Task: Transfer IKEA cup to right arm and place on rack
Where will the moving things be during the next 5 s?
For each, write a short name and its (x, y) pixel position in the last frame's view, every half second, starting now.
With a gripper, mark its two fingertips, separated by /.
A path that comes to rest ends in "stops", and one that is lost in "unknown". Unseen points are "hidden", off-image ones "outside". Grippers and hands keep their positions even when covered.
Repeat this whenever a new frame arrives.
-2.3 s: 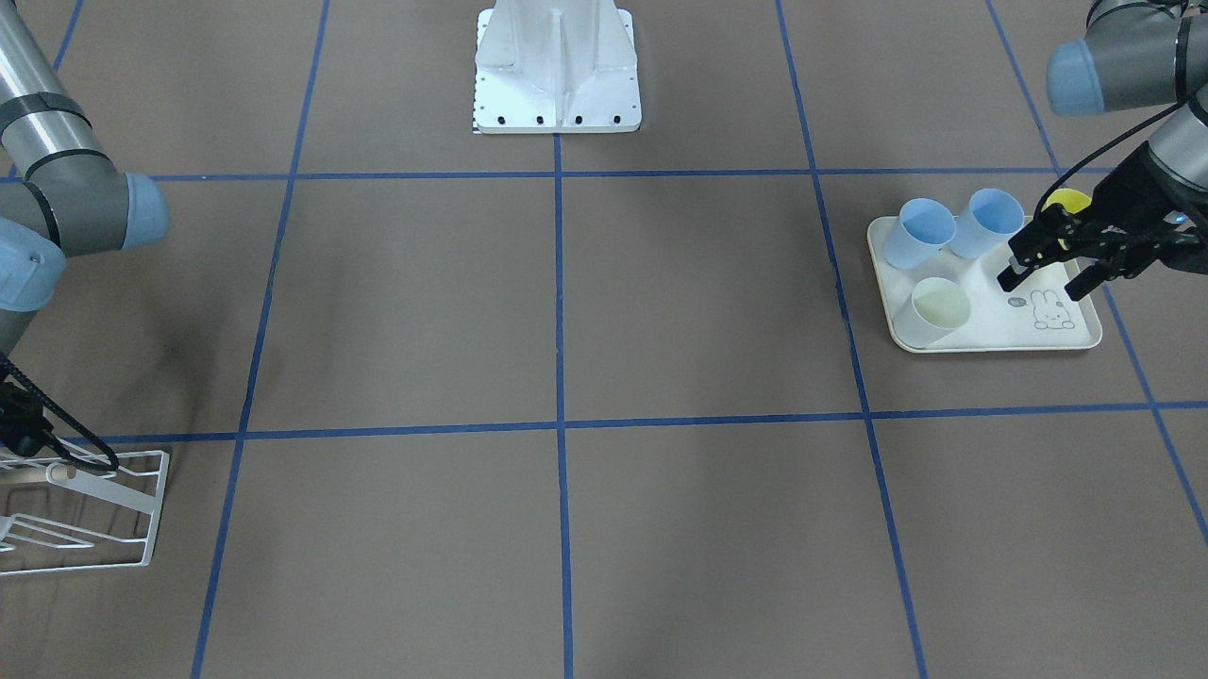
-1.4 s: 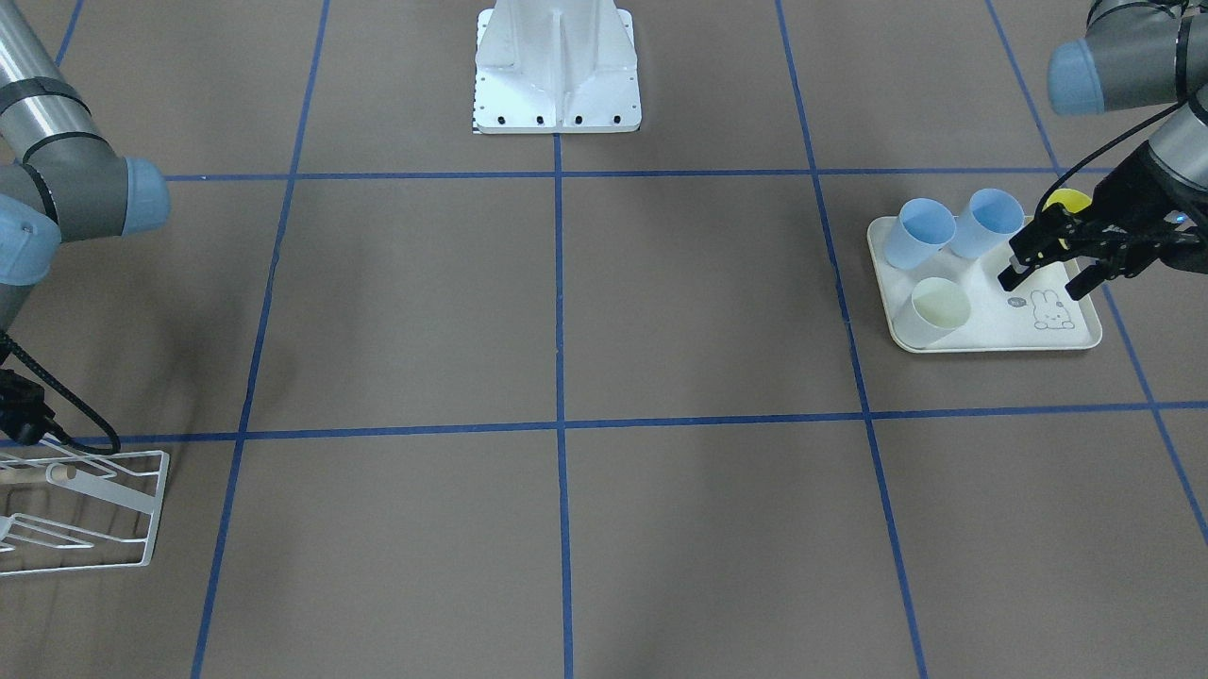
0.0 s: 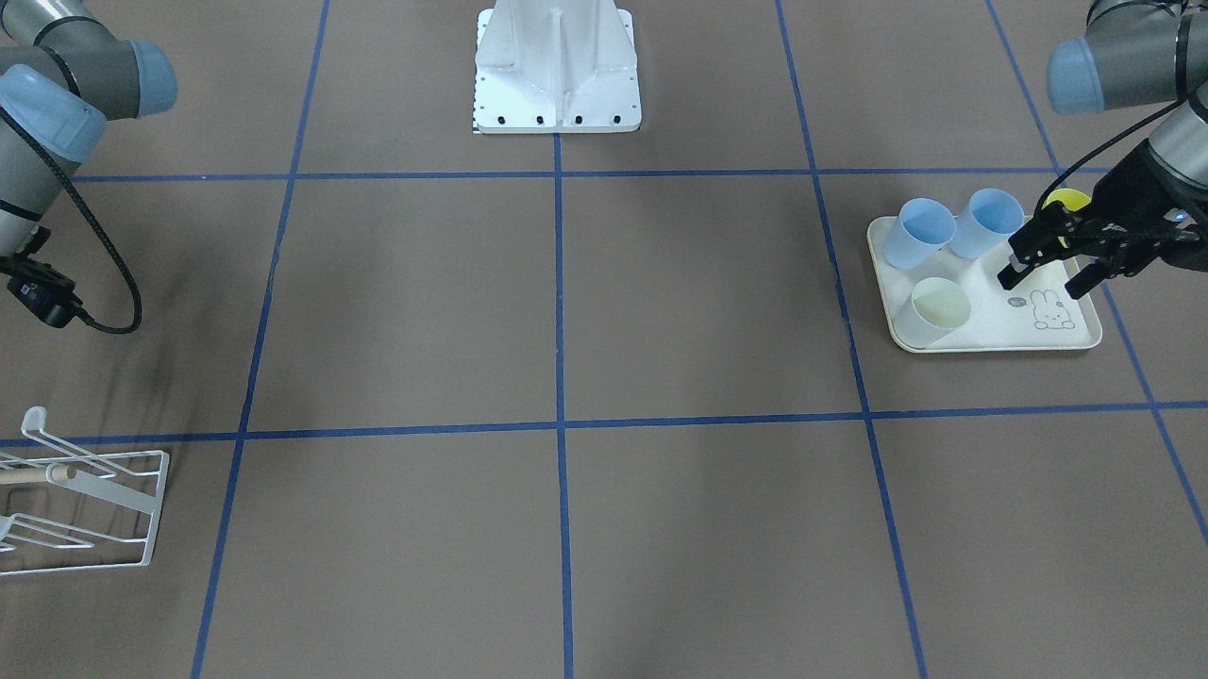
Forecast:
robot's left gripper: (1066, 295)/(1003, 285) (1066, 295)/(1003, 285) (1066, 295)/(1003, 285) (1066, 295)/(1003, 285) (1066, 295)/(1003, 285) (1066, 295)/(1003, 285) (1076, 294)/(1012, 284) (1097, 295)/(1030, 290) (1044, 300)/(976, 293) (1025, 301)/(958, 294) (1007, 303)/(945, 296)
robot's right gripper: outside outside outside outside outside outside outside (106, 359)/(27, 396) (311, 307)/(220, 341) (388, 261)/(311, 299) (409, 251)/(332, 291)

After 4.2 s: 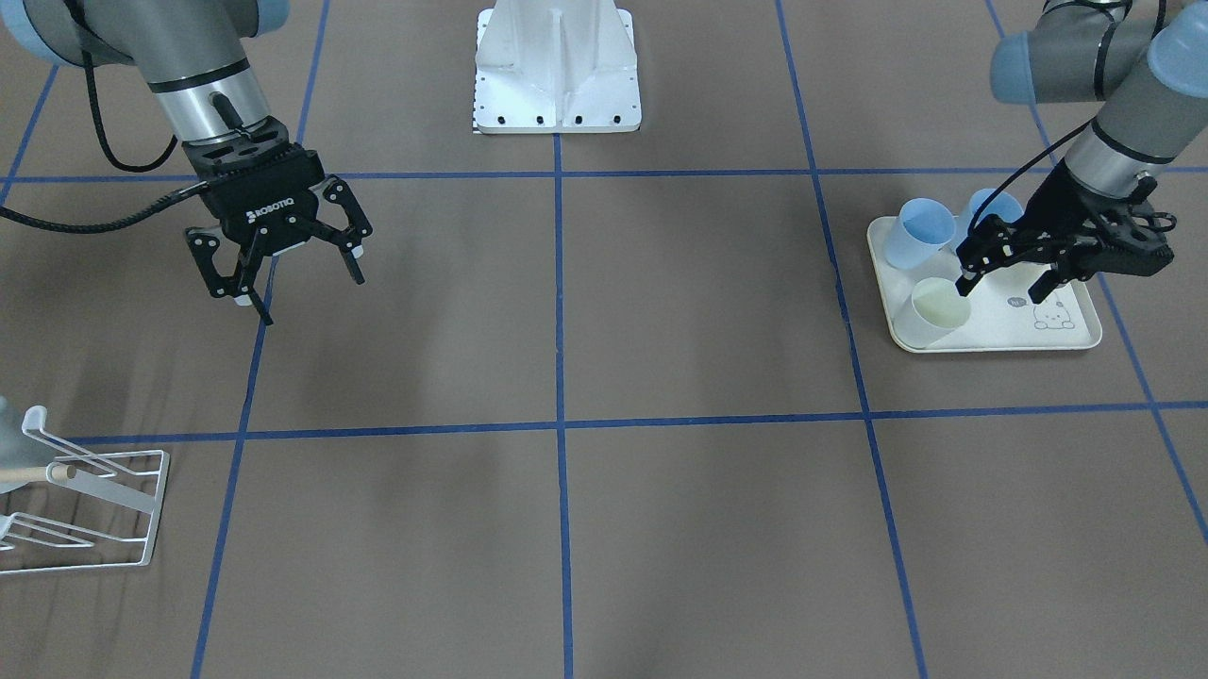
white cup: (932, 311) (932, 311) (932, 311) (931, 309) (931, 307) (894, 266) (856, 224) (817, 185) (761, 167) (705, 149) (662, 136)
robot's left gripper: (1029, 300)/(961, 292) (1024, 302)/(958, 296) (997, 303)/(942, 297) (976, 308)/(946, 304) (959, 305)/(957, 305) (974, 290)/(973, 290) (935, 248)/(934, 248) (855, 179)/(854, 178) (767, 142)/(765, 141) (715, 134)/(714, 134) (702, 136)/(701, 135)
robot's right gripper: (353, 285)/(270, 322) (399, 255)/(322, 294) (410, 251)/(333, 291) (412, 250)/(335, 290) (413, 250)/(336, 289) (432, 250)/(358, 293) (518, 261)/(462, 315) (575, 233)/(524, 285) (618, 171)/(581, 222) (641, 149)/(607, 199) (644, 142)/(611, 192)

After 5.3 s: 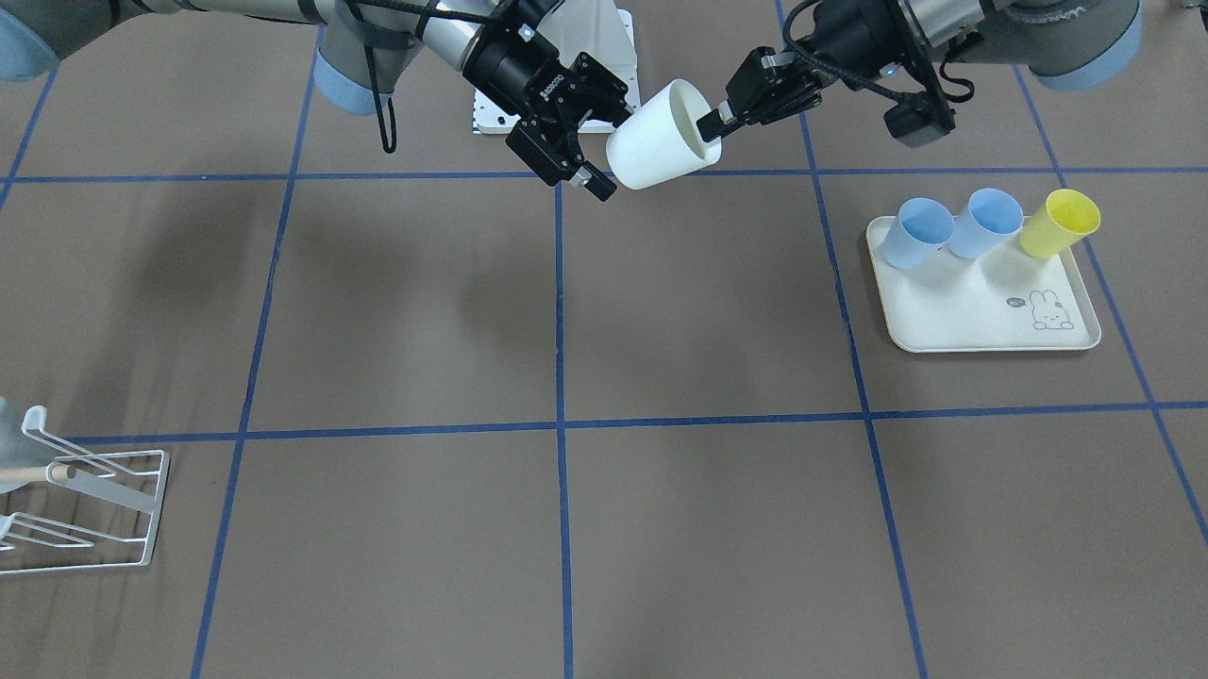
white cup: (662, 136) (661, 129) (660, 125) (657, 127) (653, 129) (647, 130) (646, 126) (563, 188) (479, 252) (382, 318) (177, 410)
robot's left gripper: (702, 131)/(701, 131) (702, 120)/(701, 120) (701, 123)/(700, 123) (697, 127)/(695, 126) (694, 131)/(693, 131) (685, 131)/(684, 131) (685, 130)/(680, 129) (750, 153)/(707, 134) (849, 233)/(805, 218) (1012, 292)/(958, 275) (1130, 319)/(1067, 297)
robot's right gripper: (644, 144)/(612, 191) (643, 144)/(614, 189) (643, 143)/(615, 187) (643, 141)/(615, 185) (644, 139)/(616, 182) (645, 141)/(619, 182) (646, 147)/(626, 178) (625, 173)/(601, 204) (537, 226)/(502, 254) (377, 311)/(332, 338) (161, 396)/(120, 434)

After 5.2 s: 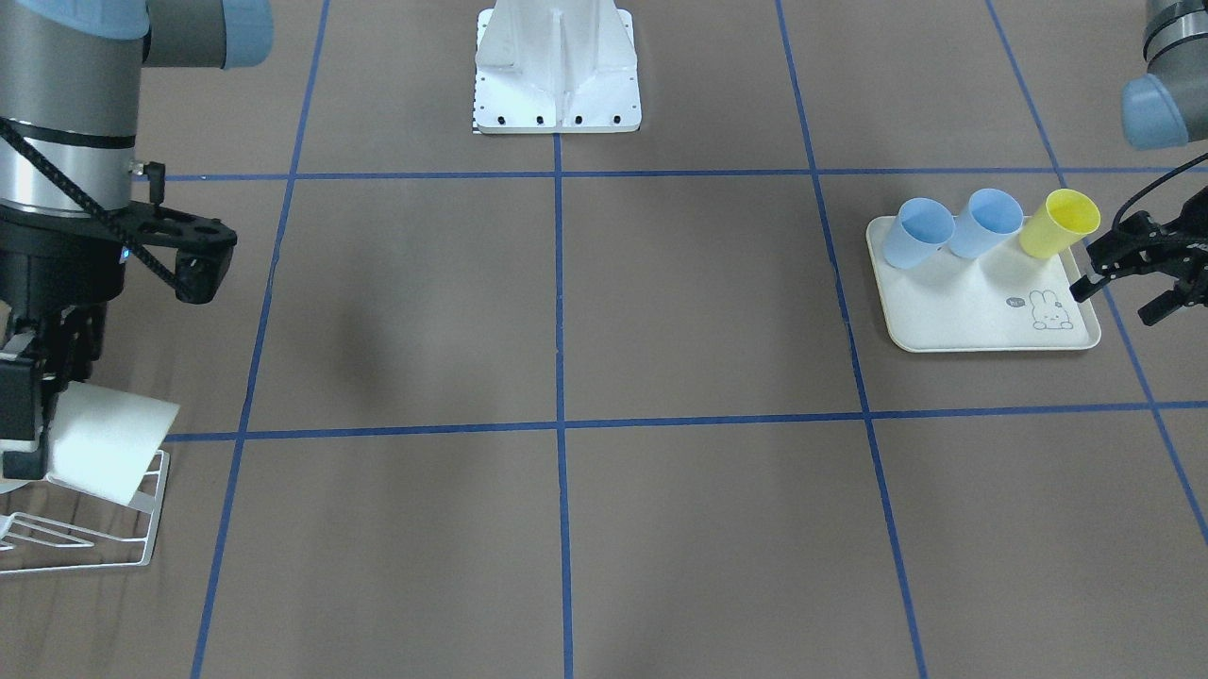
robot's right gripper: (73, 425)/(40, 469) outside outside outside outside outside outside outside outside outside outside

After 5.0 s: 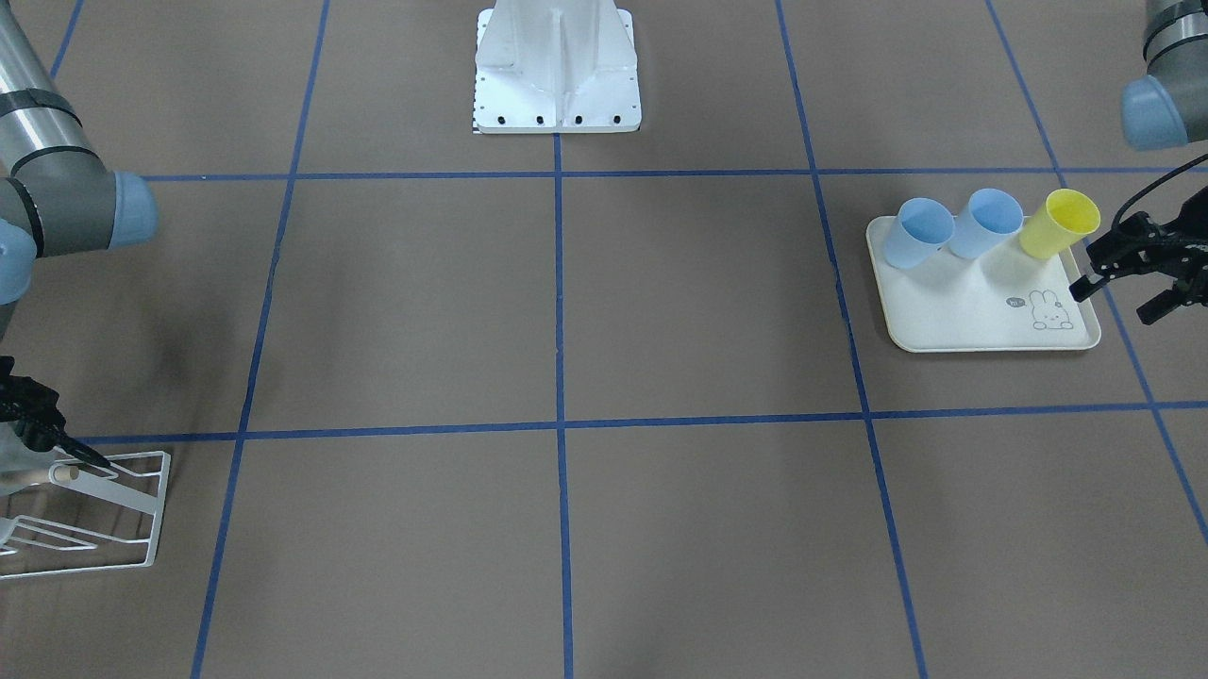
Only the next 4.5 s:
robot's left gripper: (1137, 320)/(1074, 298) (1137, 320)/(1074, 298) (1137, 320)/(1074, 298) (1159, 328)/(1091, 309) (1146, 315)/(1075, 299) (1125, 256)/(1059, 244) (1153, 200)/(1088, 190) (1150, 206)/(1087, 197) (1135, 221)/(1076, 212) (1105, 229)/(1068, 222)
robot's right gripper: outside outside outside outside (126, 391)/(21, 451) (334, 302)/(252, 354) (430, 251)/(355, 299) (441, 243)/(368, 290) stops

